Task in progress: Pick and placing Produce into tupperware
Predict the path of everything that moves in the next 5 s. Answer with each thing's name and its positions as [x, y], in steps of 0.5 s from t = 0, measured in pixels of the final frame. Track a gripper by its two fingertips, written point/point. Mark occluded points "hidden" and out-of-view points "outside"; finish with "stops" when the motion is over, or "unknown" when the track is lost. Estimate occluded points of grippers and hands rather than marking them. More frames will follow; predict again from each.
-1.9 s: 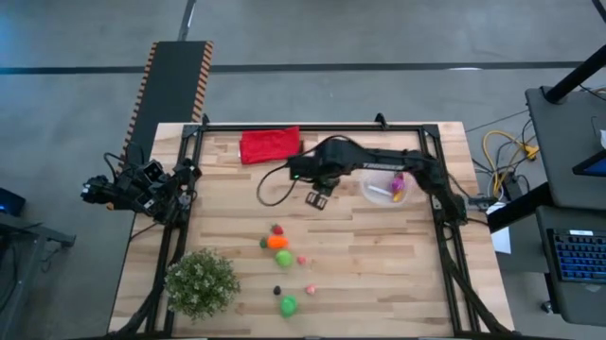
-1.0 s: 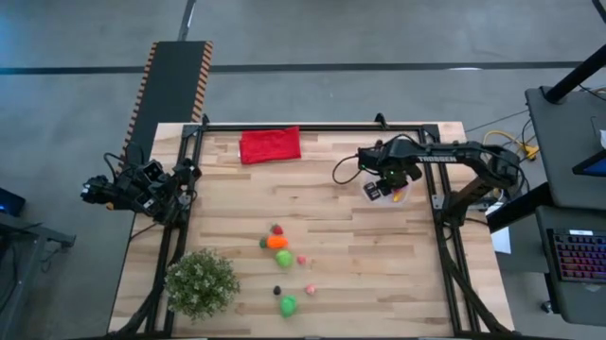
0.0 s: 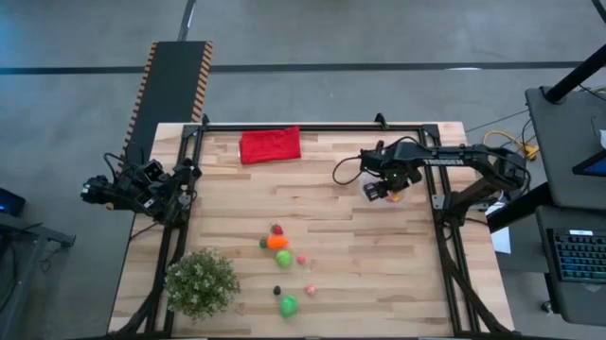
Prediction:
robot's left gripper: [190, 168]/[180, 176] [190, 168]/[180, 176] [191, 168]/[180, 176] [192, 168]/[182, 177] [193, 166]/[183, 174] [195, 167]/[185, 175] [195, 168]/[186, 176] [196, 168]/[186, 176] [196, 168]/[186, 176] [198, 169]/[189, 177] [204, 172]/[195, 180]
robot's right gripper: [384, 195]/[392, 191] [361, 188]/[368, 183] [343, 238]/[347, 230] [325, 283]/[326, 274] [314, 296]/[312, 285] [313, 297]/[311, 285] [308, 301]/[305, 289] [307, 297]/[305, 288] [309, 293]/[308, 288] [331, 270]/[332, 264] [373, 214]/[377, 209]

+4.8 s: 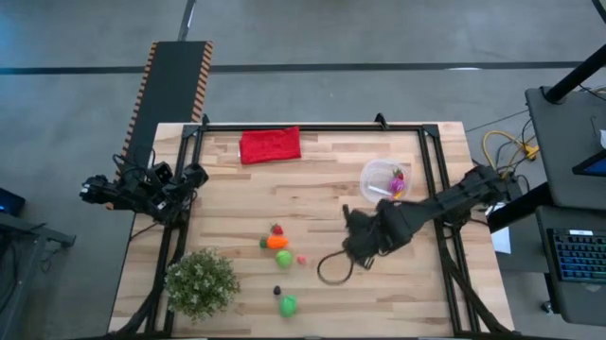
robot's right gripper: [366, 235]/[368, 230] [387, 192]/[392, 189] [389, 187]/[394, 185] [386, 192]/[392, 189] [369, 194]/[377, 188] [332, 240]/[333, 229] [309, 254]/[308, 242] [301, 267]/[299, 255] [303, 264]/[302, 253] [298, 264]/[297, 252] [296, 261]/[296, 251]

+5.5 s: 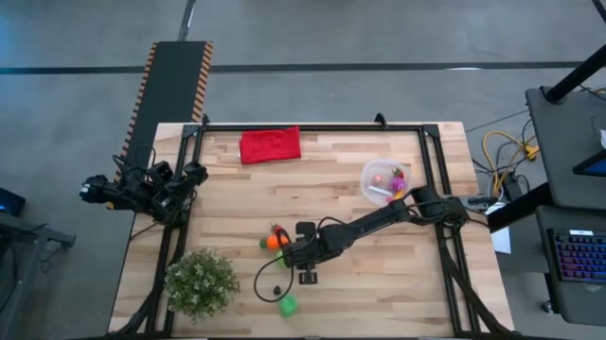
robot's right gripper: [297, 259]/[296, 252] [331, 226]/[333, 220] [388, 185]/[393, 181] [388, 175]/[393, 171] [382, 175]/[389, 171] [356, 200]/[361, 188] [328, 250]/[329, 234] [310, 282]/[306, 266] [292, 316]/[288, 296] [285, 310]/[284, 289] [287, 316]/[286, 294]

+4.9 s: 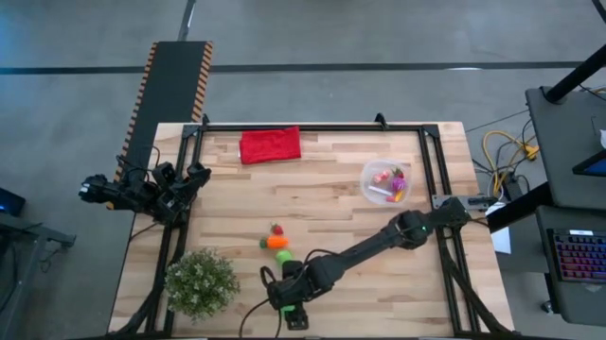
robot's right gripper: [286, 314]/[285, 292] [284, 316]/[283, 294] [288, 314]/[285, 292] [290, 319]/[288, 297] [289, 315]/[288, 295] [287, 314]/[286, 297] [282, 313]/[282, 297] [283, 306]/[286, 290] [303, 282]/[310, 267] [325, 257]/[337, 245] [353, 220]/[368, 215]

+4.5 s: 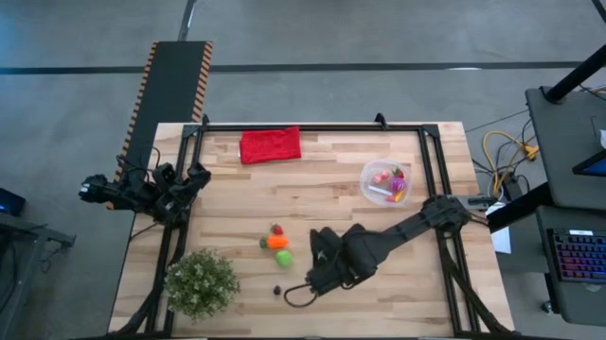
robot's right gripper: [325, 257]/[337, 245] [353, 220]/[368, 215] [381, 204]/[396, 203] [382, 192]/[396, 192] [384, 189]/[398, 189] [379, 189]/[396, 188] [326, 218]/[339, 207] [289, 275]/[297, 258] [279, 296]/[285, 278] [275, 302]/[277, 288] [278, 298]/[280, 285]

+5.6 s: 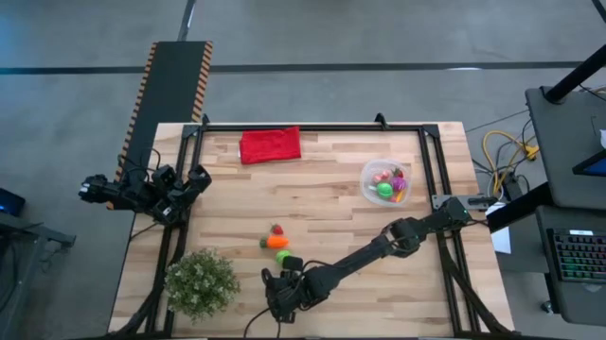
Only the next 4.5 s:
robot's right gripper: [276, 291]/[278, 282] [277, 290]/[278, 283] [298, 273]/[300, 266] [336, 216]/[342, 212] [377, 192]/[384, 190] [383, 194]/[390, 193] [381, 194]/[390, 193] [338, 197]/[349, 192] [300, 249]/[304, 234] [284, 268]/[285, 251]

